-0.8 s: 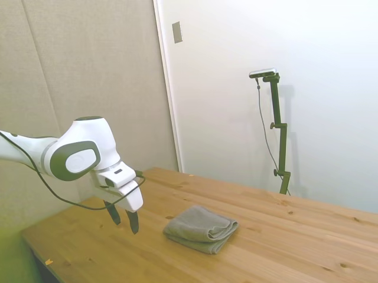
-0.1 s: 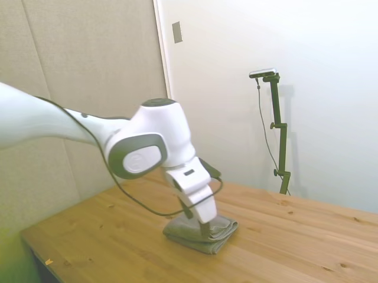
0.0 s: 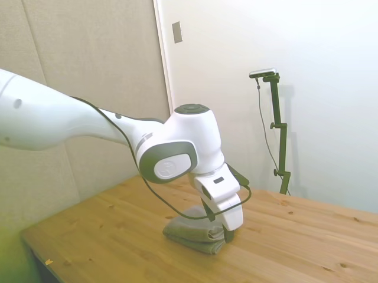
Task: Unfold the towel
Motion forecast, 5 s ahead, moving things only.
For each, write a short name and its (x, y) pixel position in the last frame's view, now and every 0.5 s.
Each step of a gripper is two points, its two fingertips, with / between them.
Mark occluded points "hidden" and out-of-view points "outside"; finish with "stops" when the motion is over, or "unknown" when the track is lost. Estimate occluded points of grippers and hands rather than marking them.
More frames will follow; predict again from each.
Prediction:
gray towel: (201, 229) (201, 229) (201, 229) (201, 229) (201, 229) (201, 229) (200, 228) (197, 224) (192, 220) (188, 220) (182, 221)
gripper: (227, 240)/(212, 220) (224, 240)/(209, 221) (214, 239)/(199, 221) (212, 239)/(197, 222) (212, 238)/(202, 226) (210, 234)/(207, 230) (202, 219)/(202, 219) (176, 201)/(176, 201) (161, 194)/(161, 194) (153, 192)/(153, 192) (142, 193)/(142, 193)

